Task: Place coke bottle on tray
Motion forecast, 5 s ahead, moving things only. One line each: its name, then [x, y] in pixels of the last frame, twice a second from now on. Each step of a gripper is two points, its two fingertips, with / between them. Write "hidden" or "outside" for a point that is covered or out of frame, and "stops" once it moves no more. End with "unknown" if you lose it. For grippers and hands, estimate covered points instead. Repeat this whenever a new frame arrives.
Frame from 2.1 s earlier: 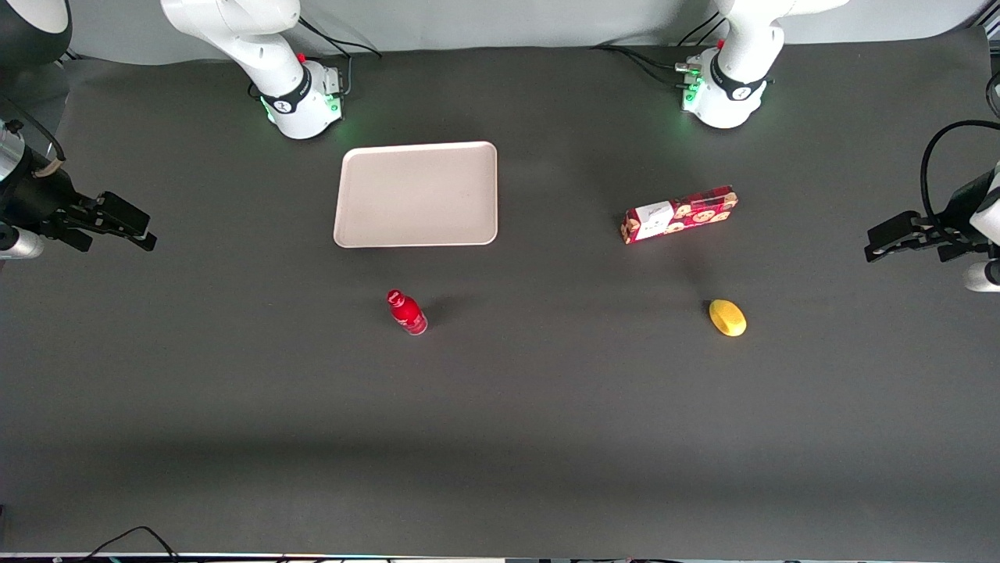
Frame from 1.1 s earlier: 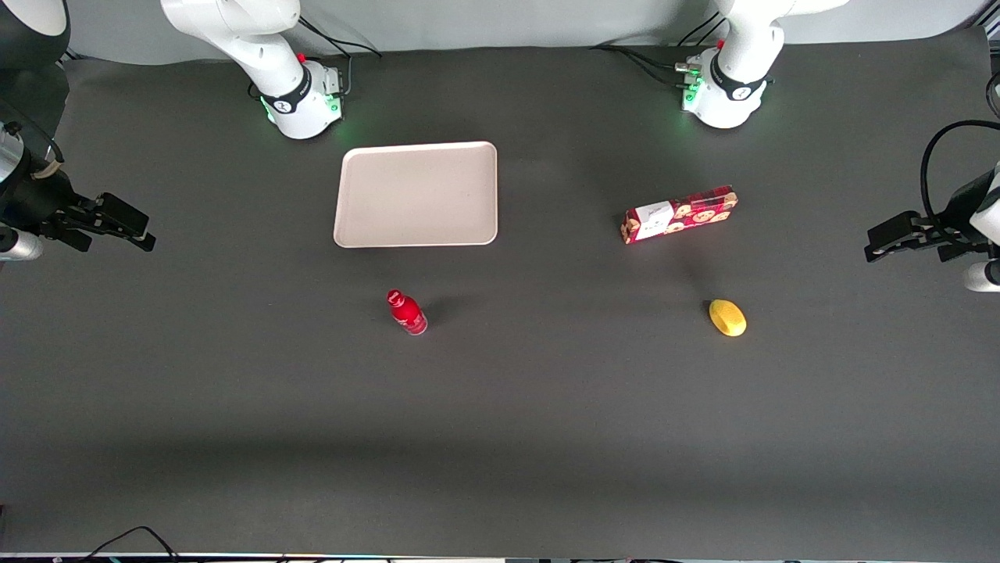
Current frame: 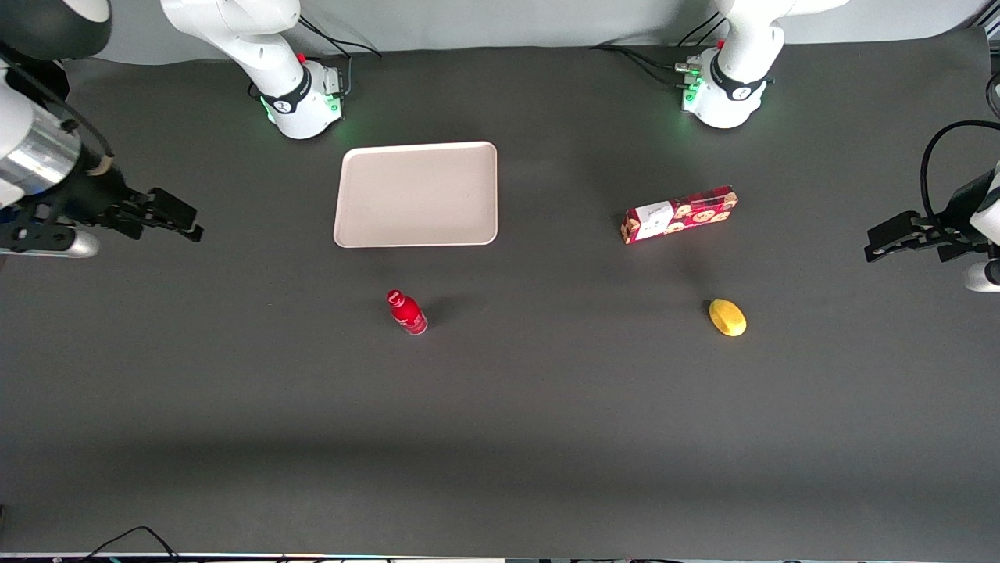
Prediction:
red coke bottle: [408, 313] [408, 313] [408, 313] [408, 313] [408, 313] [408, 313] [407, 313] [407, 314] [403, 313] [366, 294] [342, 277]
gripper: [144, 235]/[199, 237] [249, 257]/[299, 265] [297, 263]/[347, 271] [358, 278]/[408, 279] [377, 295]/[425, 293] [377, 302]/[423, 298] [378, 300]/[423, 297] [392, 302]/[412, 301] [390, 304]/[406, 303] [347, 290]/[366, 291] [300, 262]/[320, 264]

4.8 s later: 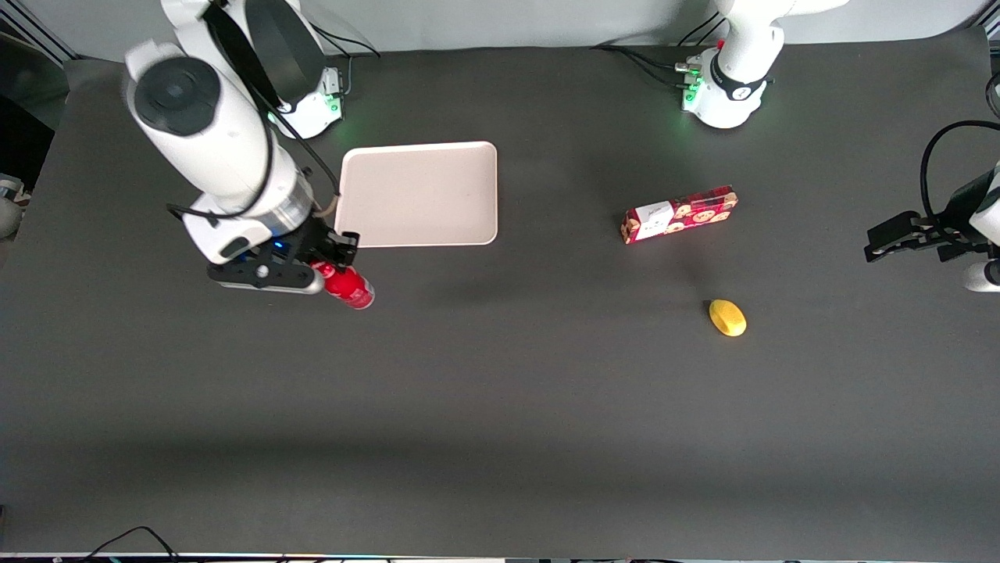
red coke bottle: [347, 285] [338, 268] [335, 220] [328, 192] [334, 195] [348, 200] [355, 199] stops
gripper: [323, 267]/[343, 269] [296, 258]/[316, 260] [319, 201]/[337, 203] [308, 169]/[324, 169] [311, 182]/[326, 182] [333, 187]/[348, 187] [344, 189]/[359, 188] [344, 187]/[359, 186] [333, 187]/[365, 185] [328, 186]/[369, 184] [287, 188]/[333, 188]

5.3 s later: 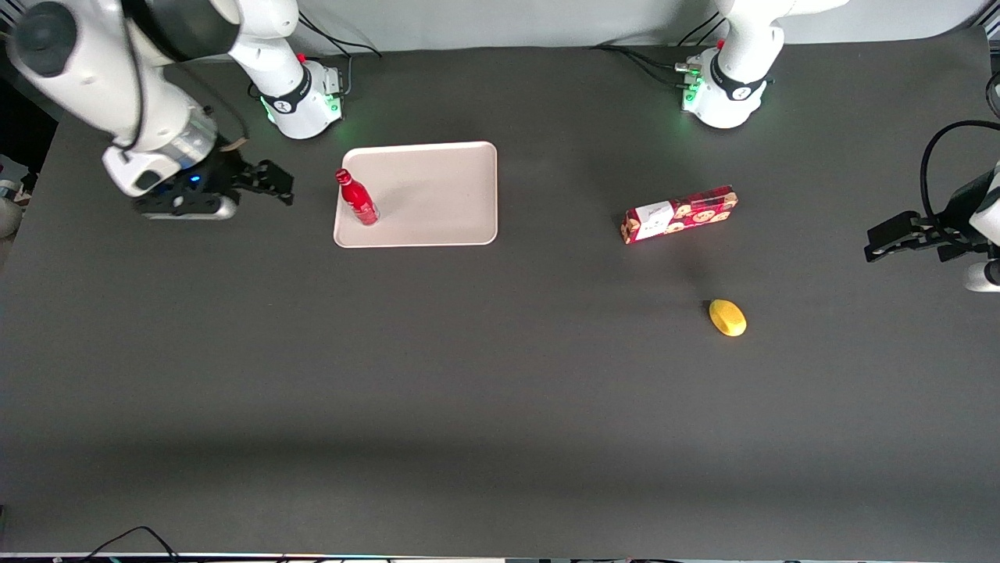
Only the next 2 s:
gripper: [239, 202]/[289, 202] [180, 263]/[232, 266] [172, 291]/[222, 294] [193, 292]/[248, 297] [188, 261]/[241, 266]

